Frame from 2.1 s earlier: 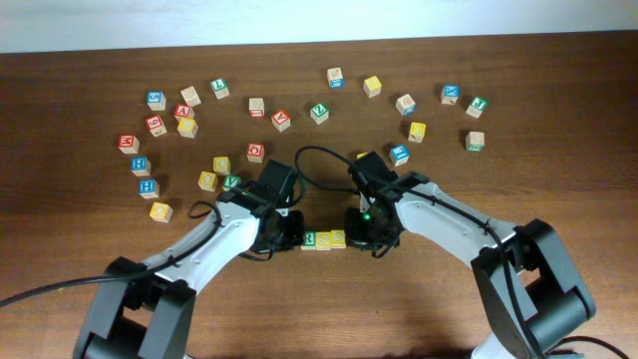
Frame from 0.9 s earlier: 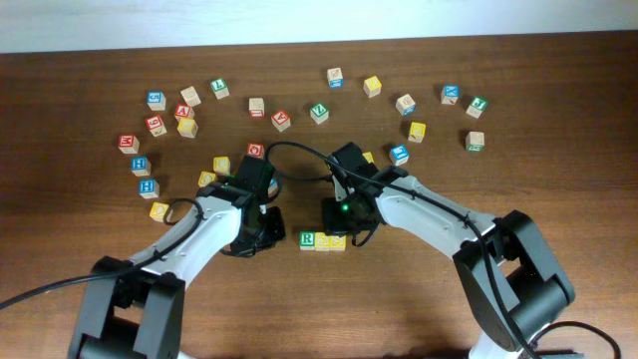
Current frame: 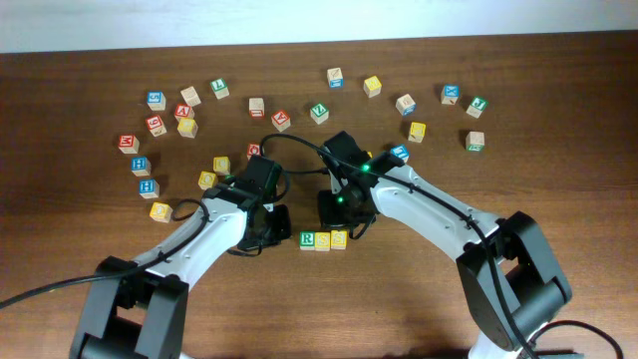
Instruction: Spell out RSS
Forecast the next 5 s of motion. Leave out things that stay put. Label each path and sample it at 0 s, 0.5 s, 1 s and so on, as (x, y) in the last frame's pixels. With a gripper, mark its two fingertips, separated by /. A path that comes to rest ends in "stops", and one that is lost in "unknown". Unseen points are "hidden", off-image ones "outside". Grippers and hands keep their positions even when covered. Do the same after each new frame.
robot's left gripper: (277, 236)/(277, 236) (276, 237)/(276, 237) (282, 231)/(282, 231) (291, 236)/(291, 236) (292, 237)/(292, 237) (289, 240)/(289, 240) (273, 238)/(273, 238) stops
robot's right gripper: (329, 223)/(329, 223) (333, 230)/(333, 230) (359, 241)/(360, 241) (344, 239)/(344, 239) (346, 239)/(346, 239) (344, 225)/(346, 225) (339, 226)/(339, 226) (334, 227)/(334, 227) (333, 228)/(334, 228) (330, 229)/(331, 229) (344, 216)/(344, 216)

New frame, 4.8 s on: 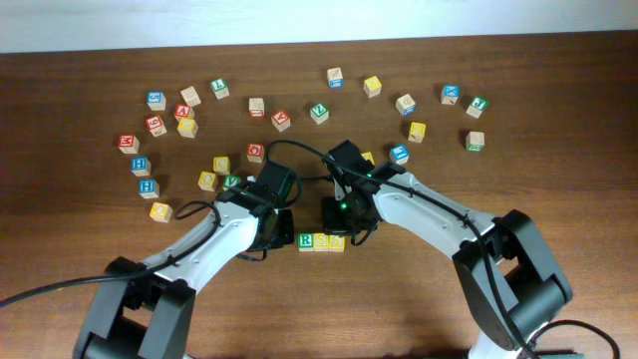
robot's left gripper: (272, 238)/(274, 237) (283, 237)/(283, 237) (286, 239)/(286, 239) (288, 239)/(288, 239) (290, 241)/(291, 241) (286, 244)/(287, 244) (201, 237)/(252, 223) (195, 236)/(246, 221) stops
robot's right gripper: (331, 230)/(331, 230) (360, 238)/(360, 238) (349, 245)/(349, 245) (344, 244)/(345, 244) (345, 244)/(345, 244) (349, 239)/(355, 240) (382, 236)/(437, 232) (400, 265)/(455, 259) (484, 231)/(536, 255) (457, 216)/(509, 217) (449, 216)/(502, 214)

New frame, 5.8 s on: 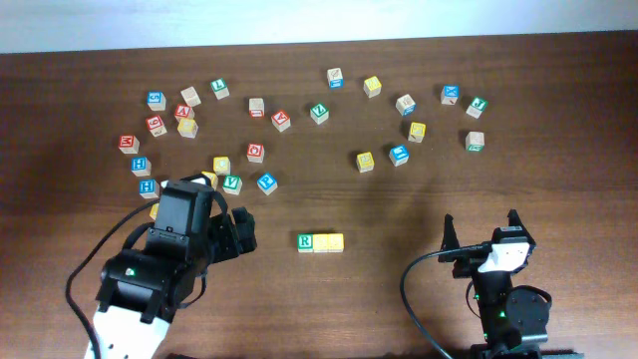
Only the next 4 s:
robot's left gripper: (194, 236)/(246, 221) (191, 218)/(245, 212) (161, 231)/(219, 234) (155, 229)/(210, 226) (149, 231)/(204, 225) stops

